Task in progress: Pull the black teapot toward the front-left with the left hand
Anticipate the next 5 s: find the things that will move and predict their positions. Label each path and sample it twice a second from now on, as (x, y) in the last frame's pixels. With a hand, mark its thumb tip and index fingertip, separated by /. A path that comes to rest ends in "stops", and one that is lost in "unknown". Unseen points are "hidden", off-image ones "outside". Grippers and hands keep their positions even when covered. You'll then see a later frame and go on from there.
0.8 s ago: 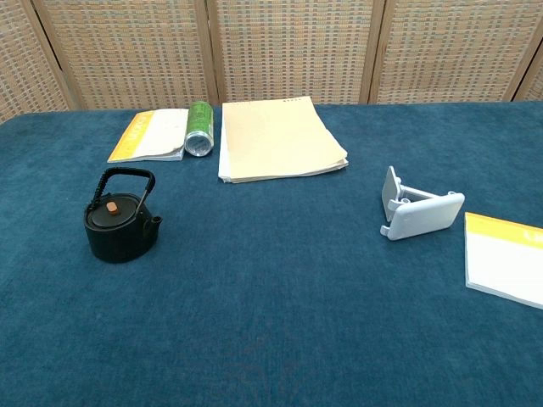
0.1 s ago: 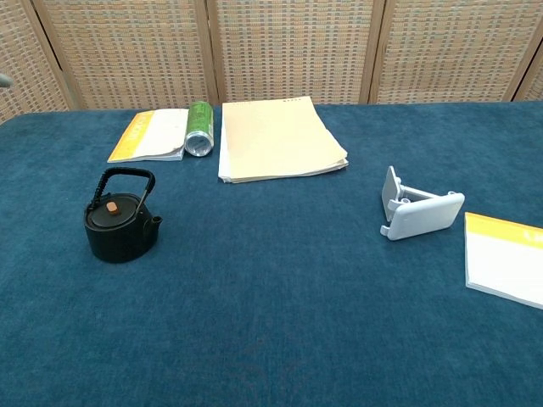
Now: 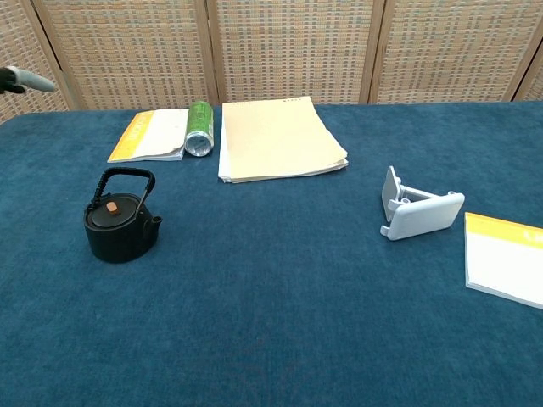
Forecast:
black teapot: (121, 221) (121, 221) (121, 221) (117, 227) (109, 236) (106, 241) stops
left robot hand: (0, 144)/(54, 87) (66, 179)/(117, 121) (118, 209)/(167, 149) (109, 212)/(158, 151) (77, 214)/(141, 145) (22, 250)/(102, 176) (0, 279)/(81, 214) (11, 292)/(90, 233) (21, 308)/(99, 247) (22, 325)/(100, 263) (29, 326)/(102, 266)

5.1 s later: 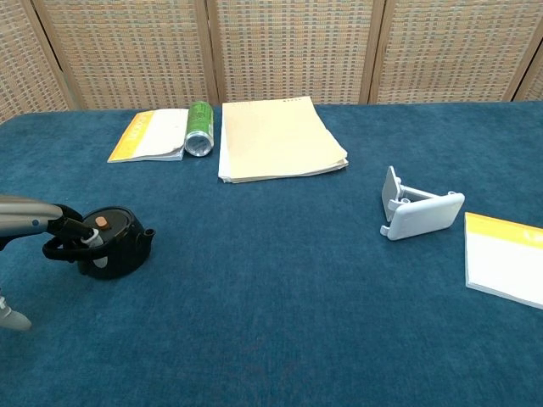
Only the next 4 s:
black teapot: (106, 242) (94, 243) (92, 241) (75, 251) (41, 255) (19, 228) (28, 221) (21, 216) (18, 219)
left robot hand: (31, 326)/(103, 266) (8, 325)/(81, 270) (3, 328)/(74, 274) (15, 311)/(36, 257) (28, 273)/(22, 223) (22, 226)/(0, 185) (18, 170)/(0, 180) (21, 159)/(0, 174) (23, 149)/(3, 179)

